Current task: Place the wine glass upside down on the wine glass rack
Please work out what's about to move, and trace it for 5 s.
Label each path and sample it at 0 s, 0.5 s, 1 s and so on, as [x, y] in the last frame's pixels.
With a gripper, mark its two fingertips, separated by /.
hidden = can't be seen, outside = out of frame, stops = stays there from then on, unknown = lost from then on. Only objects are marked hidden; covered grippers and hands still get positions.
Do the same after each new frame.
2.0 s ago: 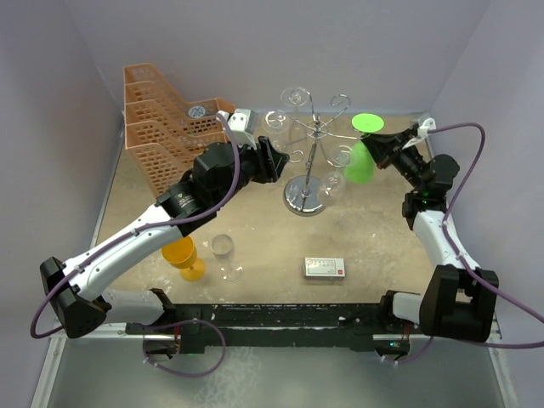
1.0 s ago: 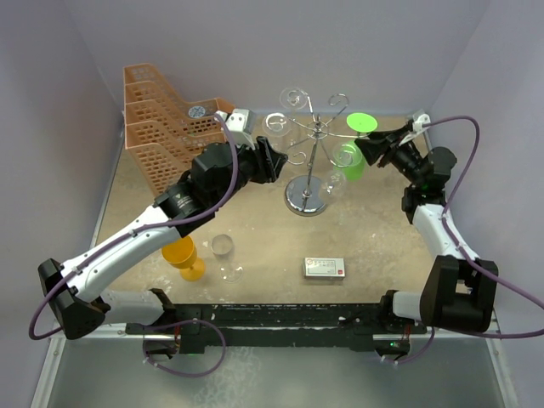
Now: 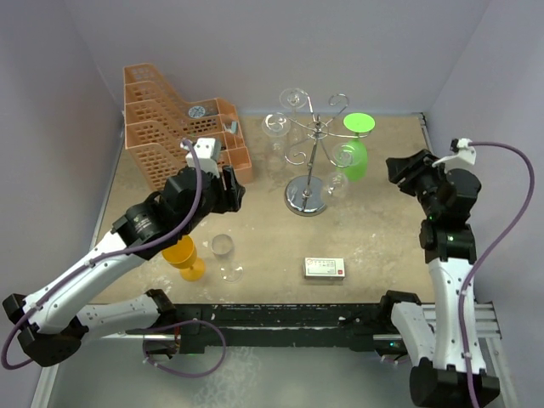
clear champagne flute: [225, 256] [225, 256] [227, 256] [226, 257] [226, 257] [228, 251] [212, 186] [204, 144] [210, 128] [220, 128] [230, 132]
robot's left gripper: [224, 187]/[242, 188] [195, 225]/[209, 226] [200, 243]/[213, 244] [203, 236]/[214, 236] [211, 243]/[216, 244] [213, 239]/[214, 239] [188, 189]/[189, 189] [170, 148]/[171, 148] [179, 141]/[180, 141] [187, 139]/[188, 139] [192, 144]/[195, 145]
robot's right gripper: [390, 159]/[403, 165] [387, 170]/[400, 174] [378, 182]/[390, 183] [374, 185]/[386, 186] [372, 187]/[383, 188] [372, 179]/[383, 179] [381, 144]/[389, 143] [338, 110]/[344, 111] [270, 108]/[275, 114] [240, 102]/[244, 112] [243, 97]/[242, 97]

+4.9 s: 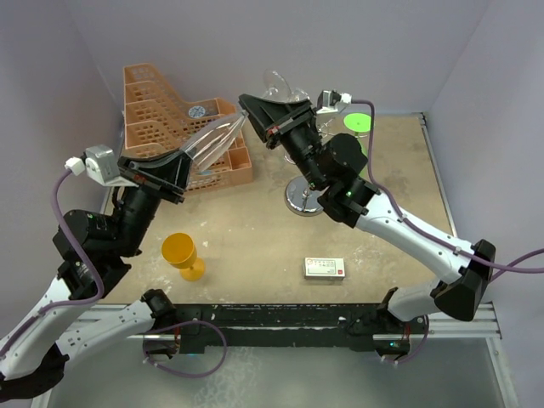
clear champagne flute: [228, 130] [247, 142] [263, 172] [283, 194] [309, 207] [304, 198] [304, 187] [299, 182] [294, 180] stops
robot's left gripper: [193, 144]/[195, 145] [179, 164]/[193, 170] [188, 164]/[203, 172] [237, 152]/[245, 155] [251, 163]/[260, 163] [245, 166]/[258, 165] [241, 169]/[254, 168] [242, 169]/[256, 168] [242, 170]/[256, 169] stops
robot's right gripper: [242, 97]/[242, 98] [258, 107]/[258, 107] [261, 142]/[262, 142] [275, 178]/[276, 177] [302, 190]/[303, 189] [303, 179]/[303, 179] [304, 169]/[304, 169] [296, 165]/[297, 165] [291, 163]/[292, 162] [288, 163]/[288, 163] [284, 165]/[285, 165]

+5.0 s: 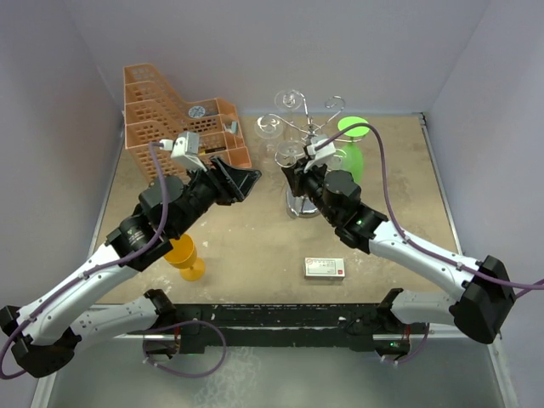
green wine glass: [350, 155] [351, 155] [349, 156] [344, 156] [343, 157] [342, 159] [337, 158] stops
clear champagne flute: [293, 179] [294, 179] [289, 183] [287, 185] [285, 186] [283, 188] [280, 191] [279, 193] [279, 196] [283, 195] [284, 194]
chrome wine glass rack: [308, 160] [309, 160] [306, 162] [302, 163] [301, 165] [299, 166] stops
clear stemmed glass: [269, 146] [271, 145] [267, 150] [264, 154] [262, 156] [259, 159] stops
clear stemmed glass: [288, 122] [290, 122] [285, 125] [281, 128] [279, 130] [275, 132] [270, 135] stops
robot's right gripper: [284, 165]/[285, 165] [283, 164]/[284, 164] [276, 168]/[277, 167] [274, 172]/[275, 171] [275, 172]/[275, 171] [271, 175]/[272, 174] [268, 180]/[268, 179] [269, 180]/[270, 179] [266, 186]/[268, 185] [275, 182]/[277, 180] [275, 182]/[279, 178]

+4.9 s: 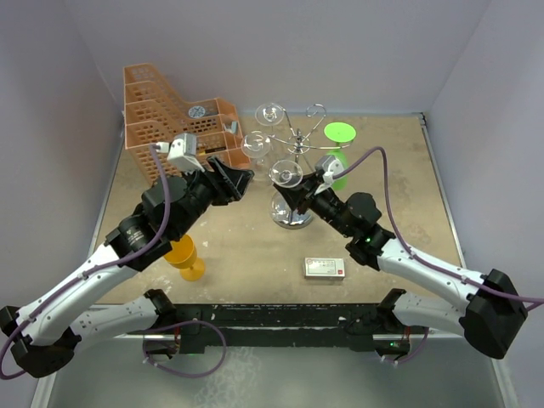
orange wine glass: [183, 257] [183, 257] [183, 257] [184, 254] [184, 239] [155, 182] [163, 123] [203, 94] [219, 85] [220, 82] [224, 76]
robot's left gripper: [236, 173]/[251, 171] [206, 195]/[225, 192] [184, 231]/[203, 228] [191, 242]/[202, 241] [194, 237]/[195, 237] [154, 180]/[155, 180] [146, 127]/[147, 127] [194, 103]/[194, 103] [207, 99]/[208, 100] [210, 102]/[211, 102] [192, 115]/[204, 118]
robot's right gripper: [275, 182]/[279, 178] [281, 185]/[292, 175] [300, 195]/[311, 186] [309, 197]/[320, 188] [319, 185]/[329, 177] [323, 154]/[330, 149] [285, 118]/[288, 120] [255, 84]/[256, 91] [239, 69]/[240, 77] [239, 63]/[238, 66] [240, 53]/[240, 54]

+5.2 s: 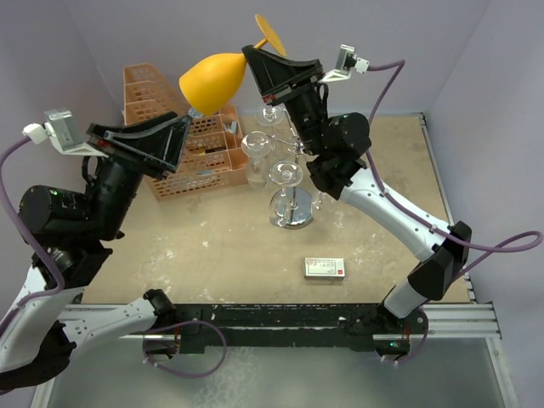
orange wine glass: [226, 72] [235, 72] [235, 82] [232, 85] [242, 84] [260, 85] [277, 79] [292, 66] [306, 70] [301, 92] [298, 107]
robot's left gripper: [178, 110]/[191, 114] [195, 74]/[205, 69] [230, 78]/[237, 75] [230, 76]/[230, 76] [242, 77]/[242, 76] [269, 78]/[270, 78] [273, 78]/[274, 78] [250, 88]/[264, 86] [216, 134]/[232, 130] [211, 148]/[227, 144] [215, 150]/[231, 146]
robot's right gripper: [246, 47]/[247, 47] [239, 61]/[240, 61] [232, 77]/[233, 77] [231, 92]/[239, 79] [267, 104]/[282, 86] [291, 80]/[303, 73] [291, 86]/[291, 86] [303, 65]/[303, 65] [305, 66]/[305, 66] [297, 82]/[297, 82] [298, 94]/[298, 94]

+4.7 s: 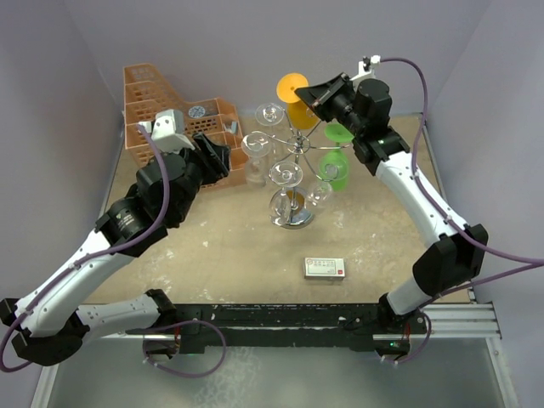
orange wine glass: [299, 102] [297, 111] [299, 123] [312, 125] [323, 120] [320, 115] [315, 117] [314, 123] [316, 126] [317, 129] [316, 131]
robot's left gripper: [211, 150]/[228, 146] [216, 150]/[232, 146] [218, 150]/[234, 147] [217, 152]/[234, 148] [216, 152]/[233, 148] [220, 153]/[239, 149] [221, 154]/[243, 148] [214, 153]/[238, 149] [202, 153]/[228, 149] [192, 157]/[220, 152] [176, 159]/[204, 155]
robot's right gripper: [298, 91]/[298, 91] [298, 99]/[298, 99] [300, 110]/[300, 110] [312, 110]/[312, 110] [323, 106]/[323, 106] [316, 100]/[316, 100] [311, 95]/[313, 98] [310, 100]/[315, 104] [310, 97]/[320, 103] [313, 89]/[332, 98] [378, 118]/[400, 131]

